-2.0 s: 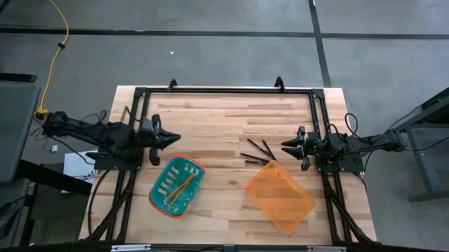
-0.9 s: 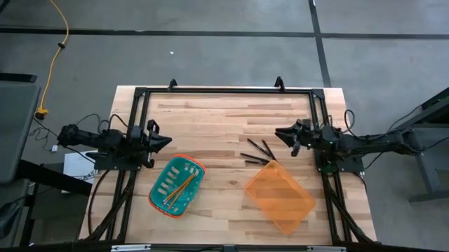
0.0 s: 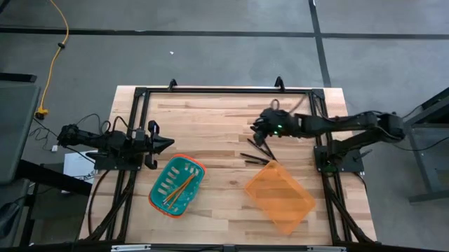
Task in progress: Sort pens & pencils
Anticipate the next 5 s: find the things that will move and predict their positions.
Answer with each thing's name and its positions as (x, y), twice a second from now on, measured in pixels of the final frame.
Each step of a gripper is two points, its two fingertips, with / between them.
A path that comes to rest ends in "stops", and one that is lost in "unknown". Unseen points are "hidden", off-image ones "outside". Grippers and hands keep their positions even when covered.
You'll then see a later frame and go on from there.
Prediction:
black pen: (259, 147) (259, 147) (259, 147) (259, 147) (259, 147) (259, 147) (259, 147) (258, 148) (256, 151) (251, 146) (249, 150)
robot's right gripper: (250, 128)/(252, 125) (251, 130)/(254, 128) (255, 130)/(259, 128) (253, 133)/(257, 130) (256, 137)/(261, 133) (249, 140)/(254, 136) (250, 147)/(255, 143) (250, 151)/(253, 146) (250, 149)/(250, 149) (245, 143)/(245, 143) (237, 146)/(237, 146)

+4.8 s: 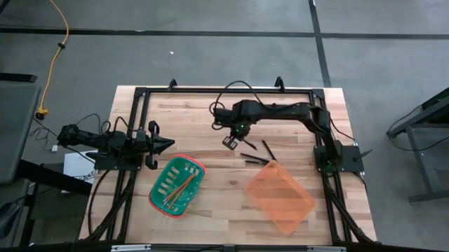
black pen: (245, 141) (255, 164) (265, 183) (275, 191) stops
robot's right gripper: (238, 138)/(238, 138) (244, 160)/(244, 160) (257, 178)/(257, 178) (271, 187)/(271, 187) (273, 192)/(273, 191) (272, 193)/(274, 189) (257, 172)/(259, 168) (253, 151)/(255, 147) (252, 144)/(254, 141) (264, 147)/(267, 145) (263, 149)/(268, 146)

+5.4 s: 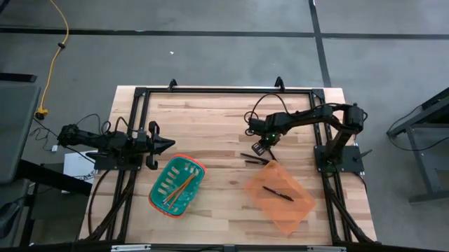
black pen: (269, 150) (268, 149) (267, 148) (266, 147) (275, 171) (279, 187) (281, 192) (283, 189) stops
robot's right gripper: (264, 147)/(267, 145) (264, 144)/(265, 144) (254, 132)/(254, 132) (255, 139)/(255, 139) (267, 165)/(268, 165) (270, 184)/(270, 184) (272, 187)/(273, 186) (263, 180)/(267, 175) (248, 161)/(252, 156) (248, 157)/(251, 151) (241, 155)/(244, 150)

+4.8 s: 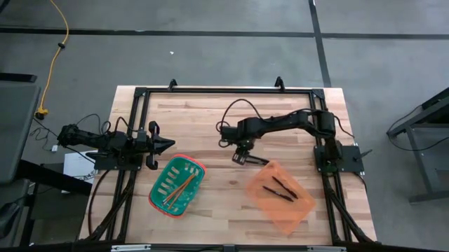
black pen: (255, 157) (255, 157) (255, 156) (259, 159) (263, 163) (267, 167) (273, 178) (278, 189) (282, 197) stops
robot's right gripper: (242, 154)/(244, 149) (243, 157)/(245, 152) (246, 155)/(246, 154) (249, 143)/(249, 143) (249, 144)/(249, 144) (252, 161)/(252, 161) (253, 170)/(254, 169) (255, 177)/(255, 177) (264, 189)/(264, 189) (274, 189)/(275, 188) (269, 187)/(273, 182)

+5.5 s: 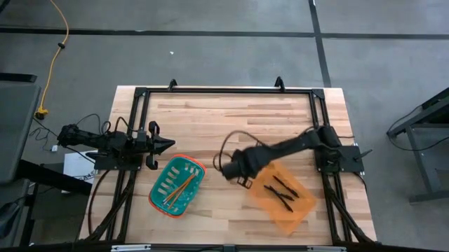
black pen: (279, 193) (279, 193) (279, 193) (279, 194) (277, 205) stops
black pen: (286, 186) (286, 186) (286, 186) (286, 188) (283, 197) stops
black pen: (281, 199) (281, 199) (281, 199) (282, 200) (280, 210) stops
black pen: hidden (257, 162) (257, 162) (257, 163) (257, 157) (254, 151) (254, 156) (262, 160) (271, 173) (275, 182) (280, 192)
robot's right gripper: (253, 169)/(256, 163) (250, 163)/(253, 157) (250, 166)/(252, 159) (250, 162)/(250, 161) (247, 155)/(247, 155) (241, 145)/(241, 145) (240, 149)/(240, 149) (253, 153)/(253, 153) (259, 164)/(259, 164) (267, 181)/(267, 181) (270, 194)/(270, 194)

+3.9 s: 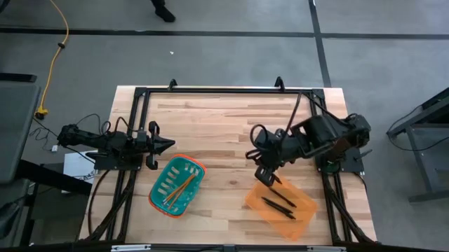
black pen: (270, 172) (275, 181) (279, 190) (283, 199) (283, 200) stops
robot's right gripper: (258, 162)/(258, 162) (263, 178)/(263, 178) (269, 192)/(269, 192) (274, 198)/(274, 198) (275, 198)/(278, 196) (271, 173)/(274, 169) (269, 148)/(269, 146) (279, 134)/(279, 134) (285, 131)/(285, 131) stops

